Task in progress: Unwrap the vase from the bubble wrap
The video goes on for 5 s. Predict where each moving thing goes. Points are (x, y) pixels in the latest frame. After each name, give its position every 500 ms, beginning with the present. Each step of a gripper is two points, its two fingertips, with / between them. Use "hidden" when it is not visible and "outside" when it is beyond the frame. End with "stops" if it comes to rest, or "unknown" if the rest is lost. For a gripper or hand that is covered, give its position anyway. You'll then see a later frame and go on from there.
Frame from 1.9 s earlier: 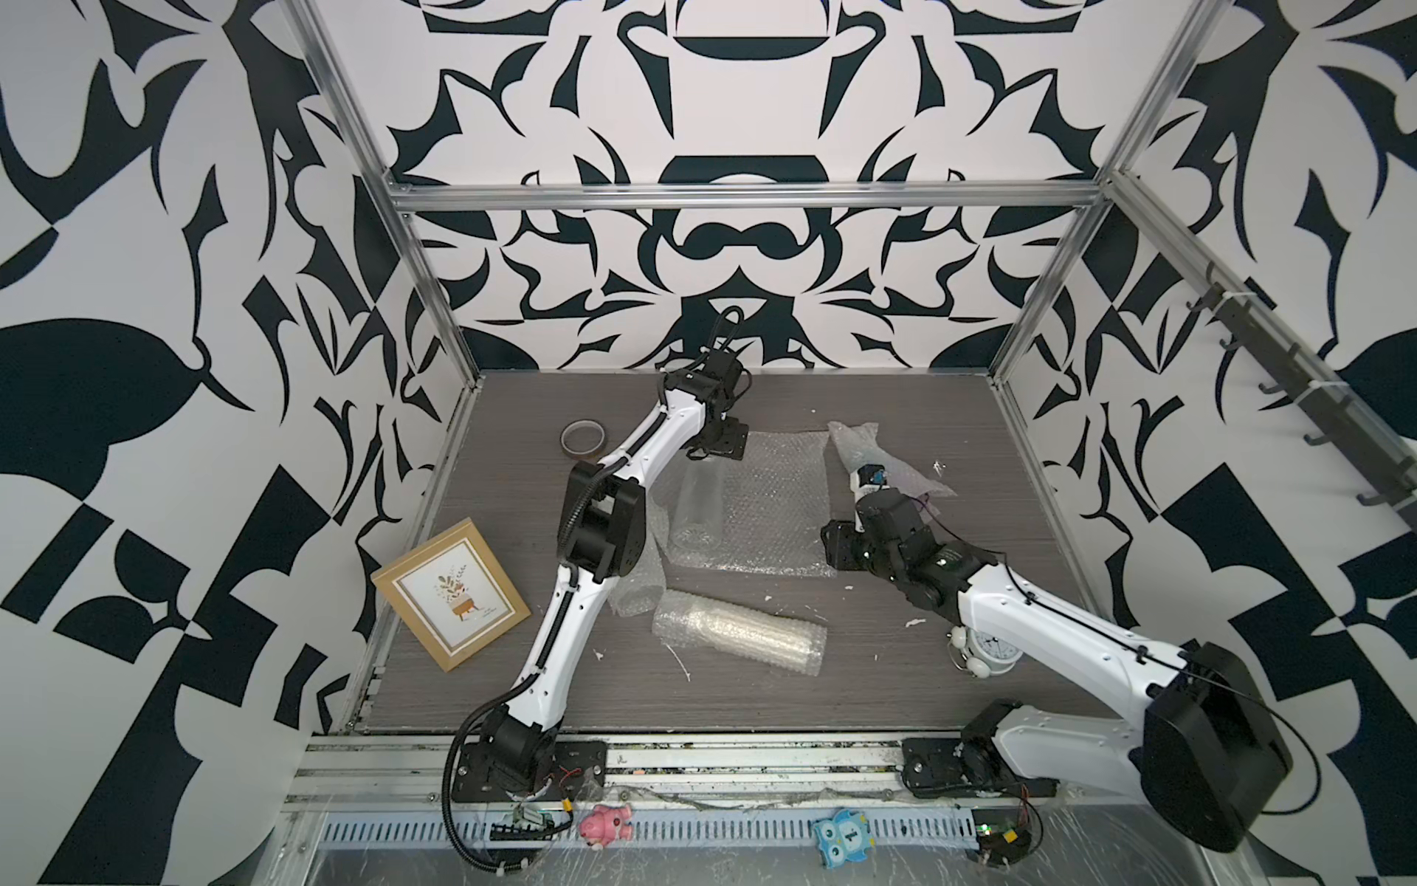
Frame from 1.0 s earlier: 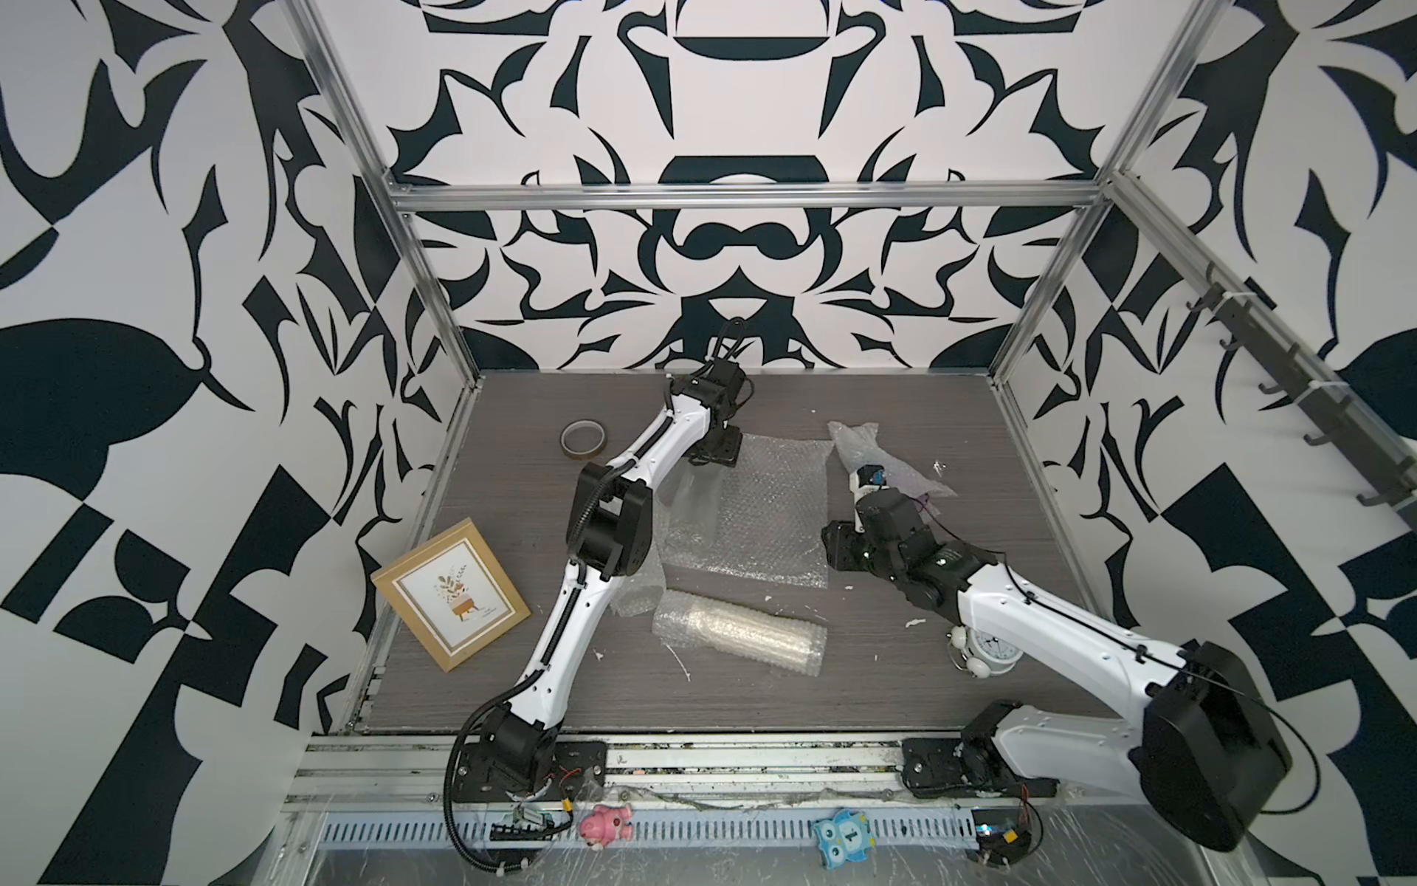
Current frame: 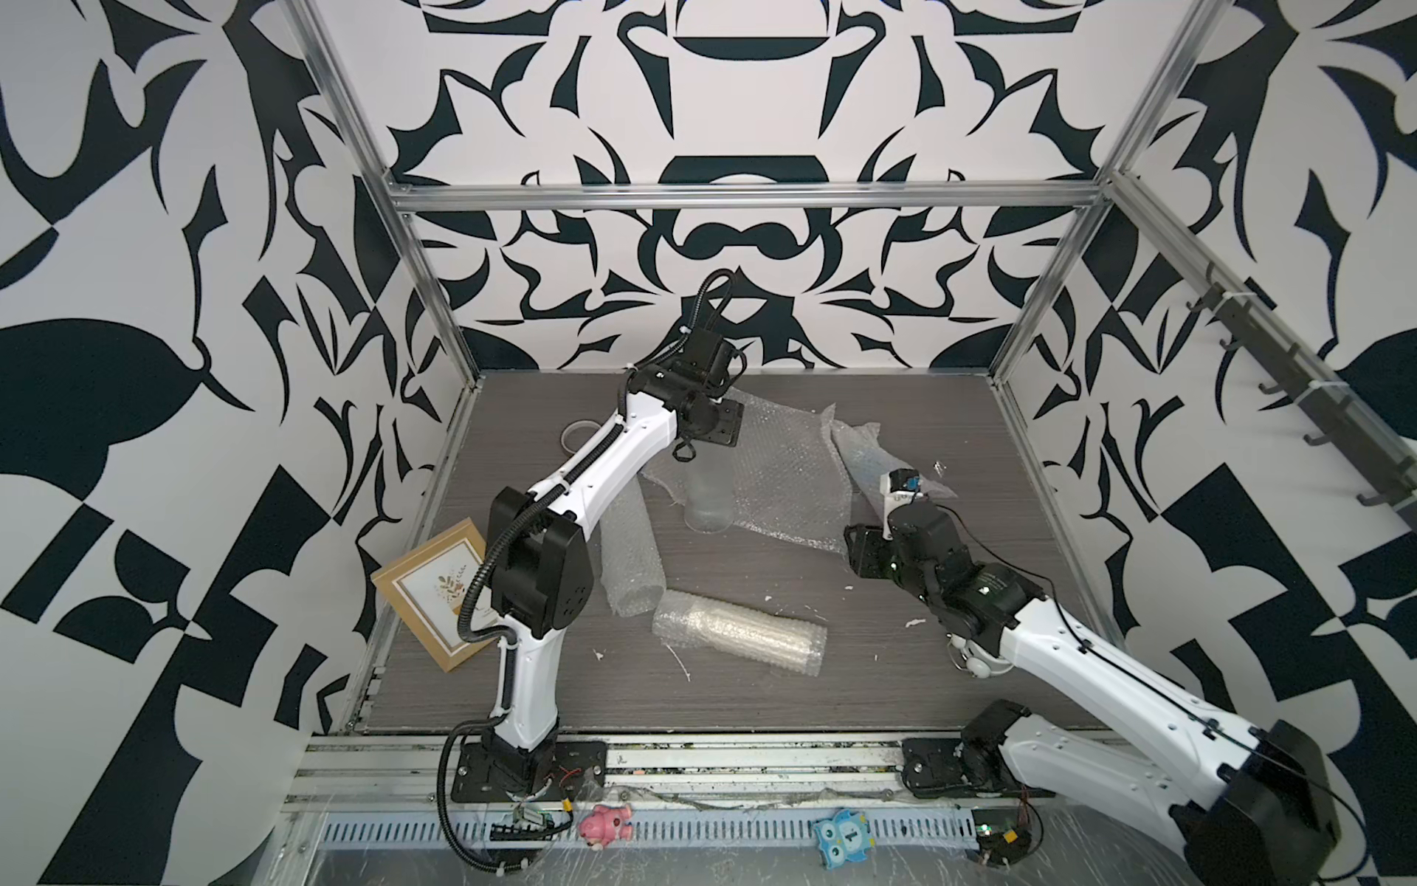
clear glass vase: (706, 478) (699, 472) (680, 444) (658, 412) (647, 399) (639, 392) stops
left gripper: (706, 443)/(733, 447) (696, 444)/(724, 448) (684, 408)/(702, 419) (669, 357)/(669, 383) (658, 347)/(658, 374) (651, 341)/(651, 368) (651, 341)/(651, 368) (651, 341)/(651, 368) (655, 338)/(655, 367) (663, 328)/(663, 362) (661, 316)/(660, 352)
right gripper: (846, 534)/(852, 563) (845, 536)/(852, 566) (830, 537)/(837, 567) (793, 539)/(802, 567) (751, 521)/(759, 545) (727, 514)/(734, 536) (728, 525)/(737, 547) (741, 540)/(750, 562) (748, 540)/(759, 563) (751, 523)/(770, 551) (781, 526)/(800, 558)

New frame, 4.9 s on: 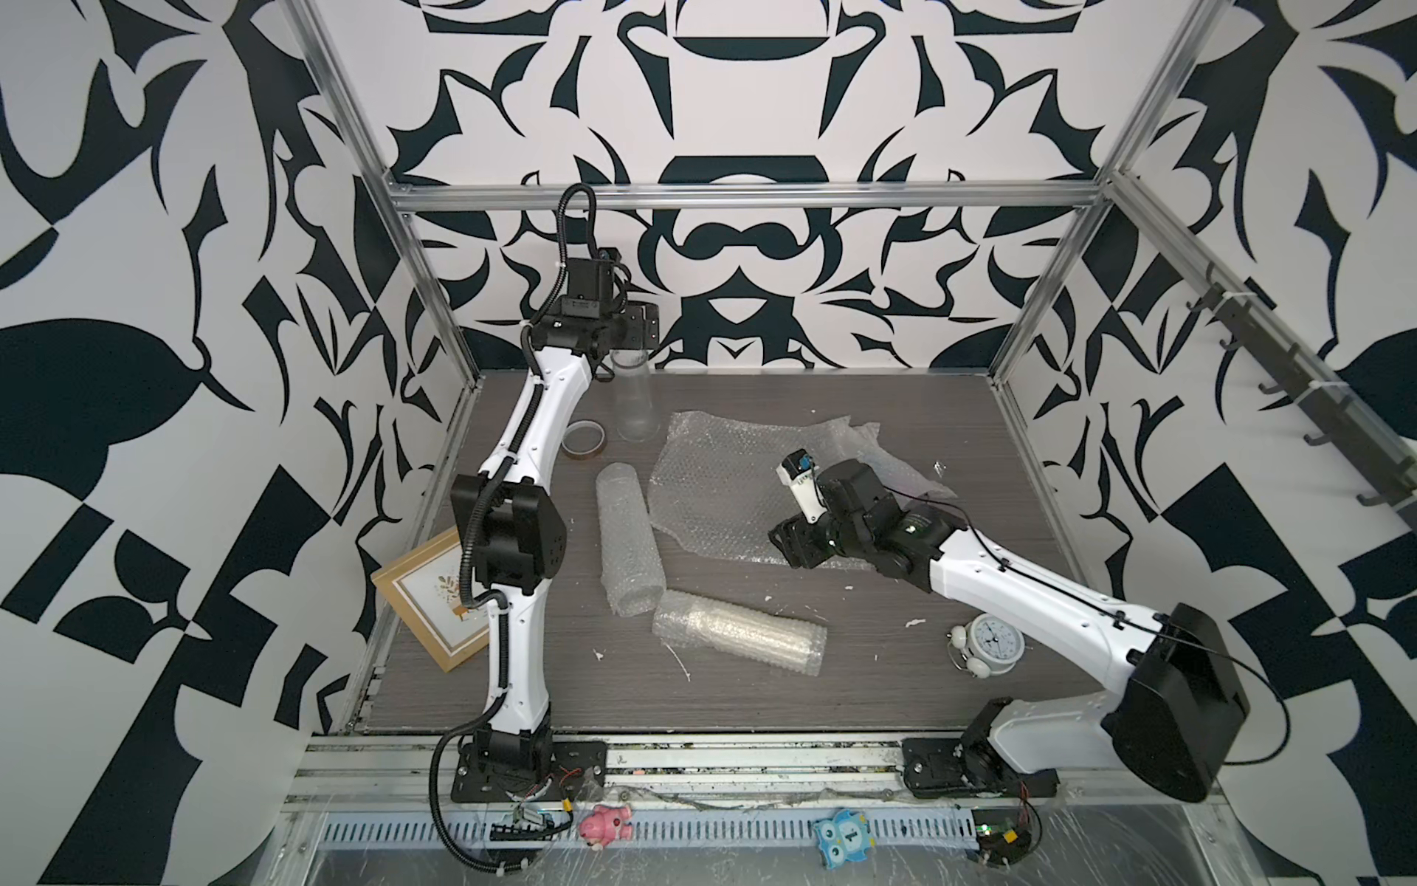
purple vase in bubble wrap: (890, 476) (890, 476) (890, 476) (890, 476) (890, 476) (890, 476) (889, 479) (893, 483) (910, 487) (920, 480) (907, 471)
left gripper: (658, 312)/(658, 348) (672, 328)/(670, 367) (695, 359)/(688, 401) (751, 449)/(729, 490) (774, 487)/(743, 523) (781, 495)/(747, 529) (784, 496)/(751, 528) (788, 495)/(756, 525) (787, 486)/(754, 519) stops
right gripper: (773, 534)/(793, 565) (816, 497)/(828, 529) (854, 461)/(860, 494) (871, 427)/(874, 459) (860, 407)/(863, 432) (859, 416)/(863, 440) (852, 437)/(858, 460) (853, 452)/(859, 474) (870, 454)/(878, 476) (883, 443)/(890, 467) (871, 430)/(878, 456)

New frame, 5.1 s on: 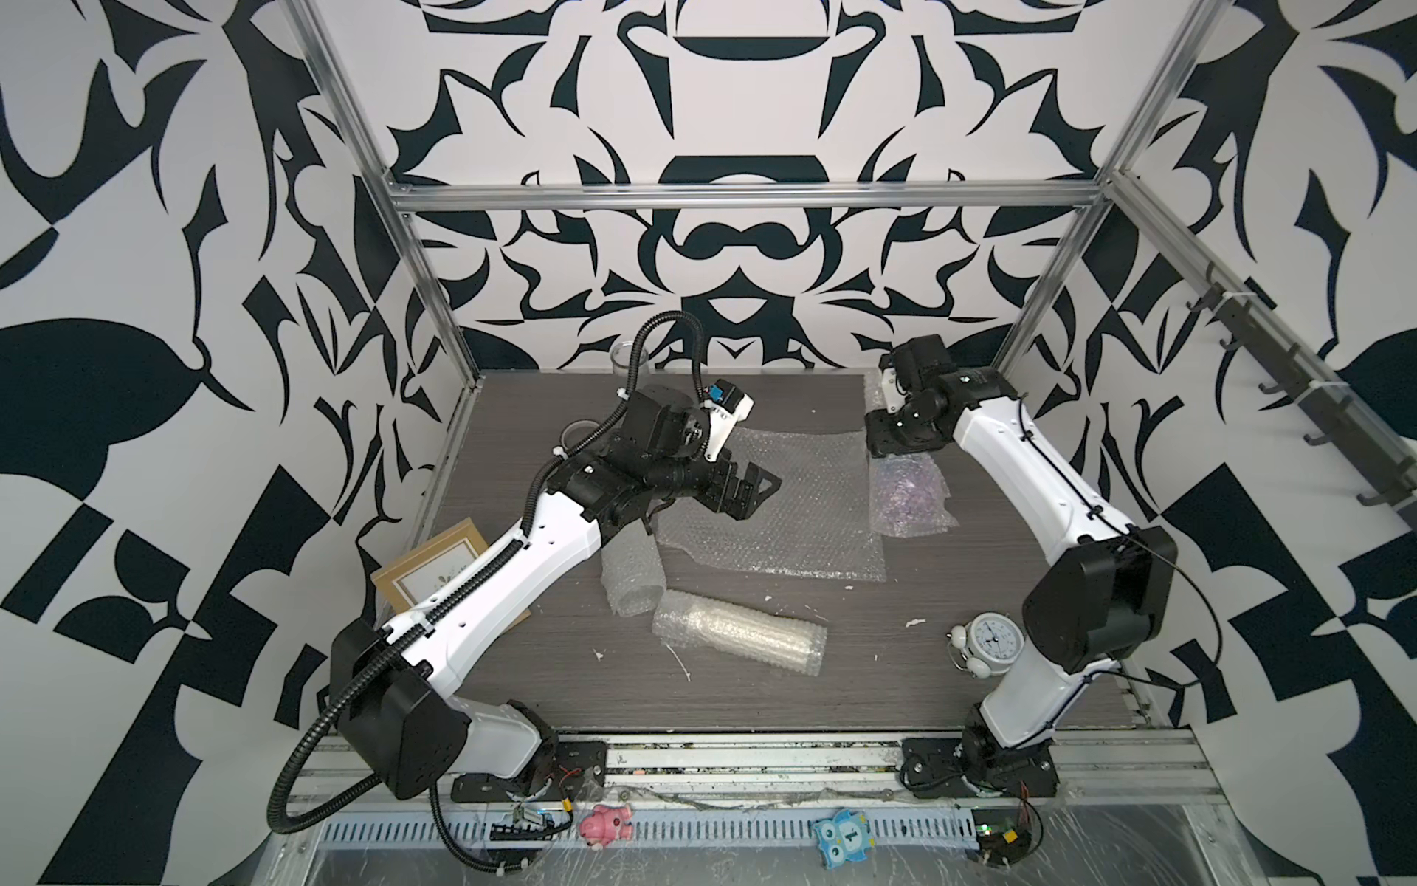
large bubble wrap sheet: (775, 503) (775, 503) (770, 507) (770, 503) (813, 518) stops
purple vase in bubble wrap: (903, 470) (806, 501) (735, 501) (740, 498) (786, 521) stops
right gripper: (868, 427)/(875, 454) (777, 463)/(782, 490) (731, 465)/(740, 492) (737, 467)/(746, 492) (766, 478)/(770, 503) (773, 456)/(773, 485) (817, 436)/(815, 472) (790, 476)/(791, 511) (783, 497)/(787, 532) (802, 508)/(804, 543) (829, 520)/(826, 554)

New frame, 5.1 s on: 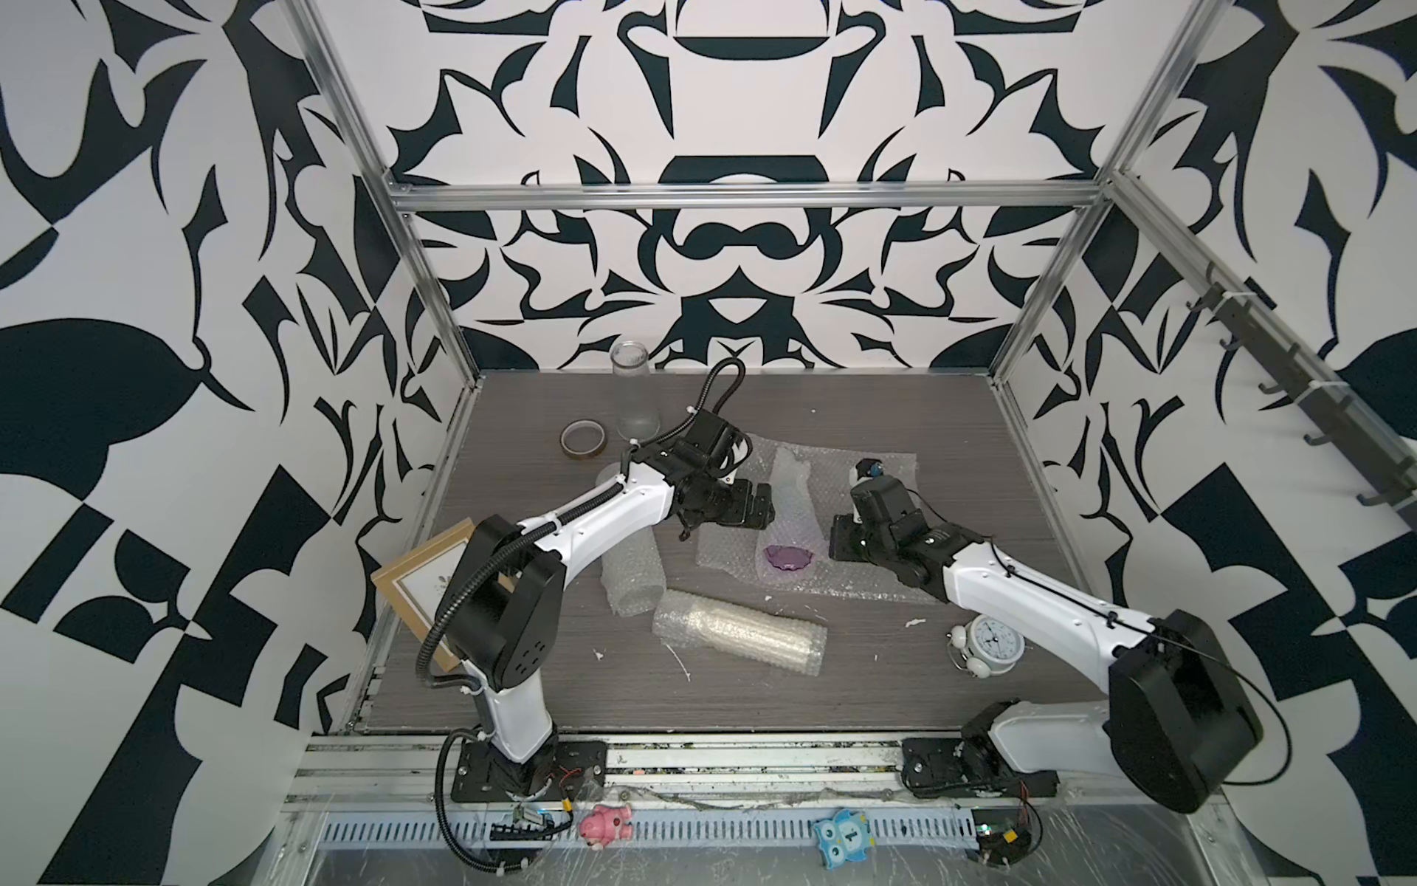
left gripper: (770, 492)/(766, 527) (777, 501)/(773, 536) (779, 501)/(775, 536) (755, 505)/(753, 538) (751, 493)/(749, 528) (745, 486)/(743, 523) (729, 500)/(727, 535) (725, 504)/(725, 537) (731, 488)/(739, 517) (744, 478)/(756, 503) (766, 476)/(775, 499)
right gripper: (835, 523)/(830, 556) (844, 527)/(839, 558) (850, 538)/(846, 569) (855, 545)/(850, 576) (851, 520)/(851, 554) (834, 495)/(838, 530) (775, 474)/(779, 507) (771, 475)/(773, 506) (783, 480)/(784, 511) (794, 488)/(795, 518) (802, 500)/(808, 529)

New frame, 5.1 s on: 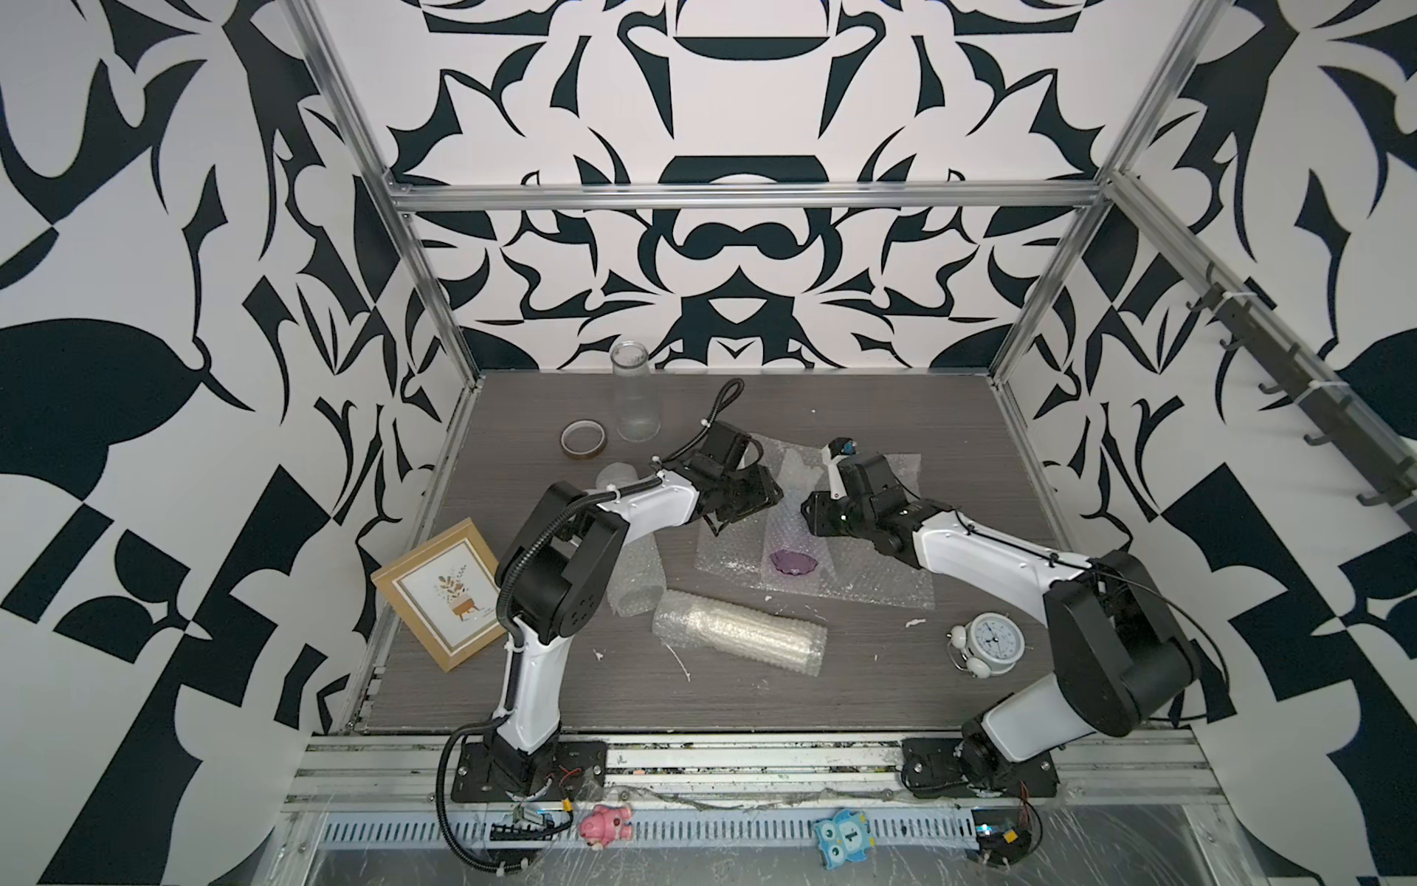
left gripper: (770, 476)/(779, 498) (775, 472)/(779, 492) (784, 470)/(786, 487) (787, 467)/(790, 485) (796, 463)/(797, 481) (810, 459)/(810, 477) (830, 459)/(832, 476) (820, 458)/(823, 481) (803, 457)/(805, 487) (789, 459)/(793, 494) (792, 474)/(801, 503)
right gripper: (804, 503)/(810, 532) (804, 507)/(813, 536) (801, 507)/(810, 536) (800, 508)/(810, 537) (802, 512)/(813, 542) (823, 503)/(836, 536) (848, 497)/(857, 530) (842, 504)/(852, 533) (829, 513)/(840, 539) (819, 520)/(829, 542) (815, 517)/(824, 536)

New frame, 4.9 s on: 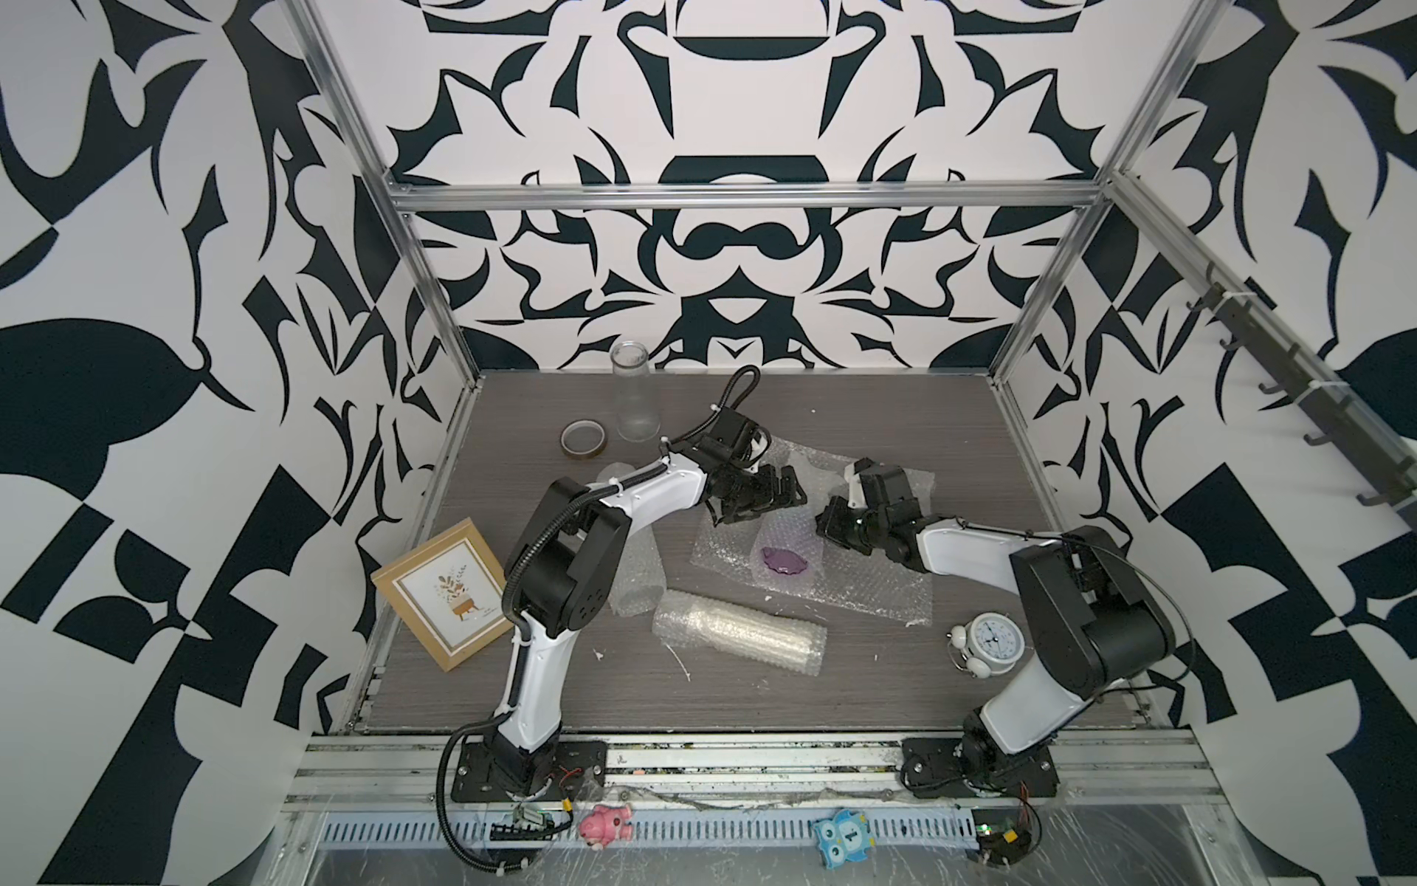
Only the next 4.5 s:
purple vase in bubble wrap: (790, 525) (784, 521) (788, 513) (792, 508) (806, 501) (840, 503) (854, 511) (848, 516) (840, 516) (831, 516)
left gripper: (793, 472)/(801, 503) (788, 483)/(797, 505) (788, 481)/(797, 499) (790, 477)/(799, 495) (802, 467)/(811, 485) (837, 466)/(846, 484) (844, 463)/(856, 485) (823, 452)/(837, 481) (787, 441)/(796, 471) (752, 430)/(754, 460)
right gripper: (817, 518)/(826, 538) (808, 512)/(817, 529) (803, 499)/(811, 516) (805, 491)/(814, 509) (819, 482)/(828, 499) (855, 479)/(863, 498) (869, 483)/(879, 502) (857, 485)/(868, 503) (817, 485)/(822, 507) (776, 485)/(776, 510)

